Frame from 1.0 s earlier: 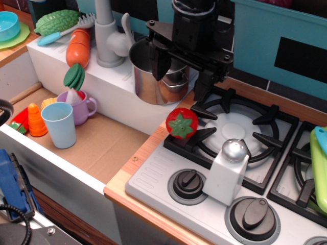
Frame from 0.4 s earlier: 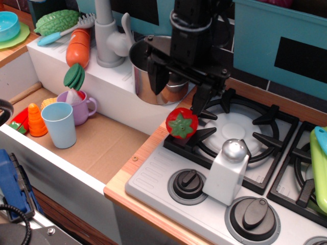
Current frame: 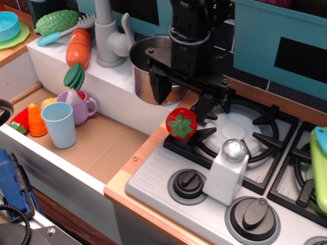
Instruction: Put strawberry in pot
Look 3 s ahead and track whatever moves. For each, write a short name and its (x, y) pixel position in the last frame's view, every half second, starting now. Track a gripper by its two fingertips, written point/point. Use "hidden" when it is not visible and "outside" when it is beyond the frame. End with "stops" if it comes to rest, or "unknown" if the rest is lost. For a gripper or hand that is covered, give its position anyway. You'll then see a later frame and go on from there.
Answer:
red toy strawberry: (182, 123) (182, 123) (182, 123) (181, 123) (178, 115) (172, 73) (163, 50)
black robot gripper: (160, 104)/(199, 124) (165, 108)/(204, 124) (166, 116)/(204, 132) (165, 125)/(197, 138) (159, 116)/(194, 133) (155, 72)/(186, 92) (148, 48)/(176, 65)

